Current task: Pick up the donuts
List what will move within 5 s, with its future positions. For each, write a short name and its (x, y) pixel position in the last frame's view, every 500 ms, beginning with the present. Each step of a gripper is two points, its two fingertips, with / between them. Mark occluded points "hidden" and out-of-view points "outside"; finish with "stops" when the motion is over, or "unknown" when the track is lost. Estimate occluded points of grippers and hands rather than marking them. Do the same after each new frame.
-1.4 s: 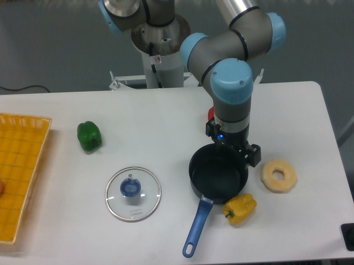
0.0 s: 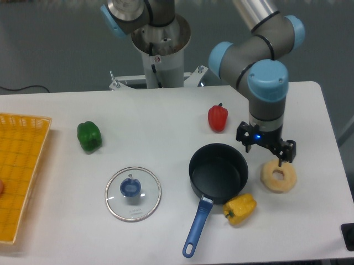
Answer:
pale glazed donut: (279, 176) (279, 176) (279, 176) (279, 176) (279, 176) (279, 176) (279, 176) (278, 176) (275, 171) (271, 163) (268, 156)
gripper: (279, 163)/(250, 150) (299, 166)/(268, 155) (307, 178)/(276, 168) (291, 177)/(263, 166) (284, 172)/(257, 161) (282, 173)/(255, 162) (279, 173)/(253, 161) (274, 172)/(260, 166) (272, 170)/(264, 167) (274, 163)/(266, 159) (259, 148)/(252, 143)

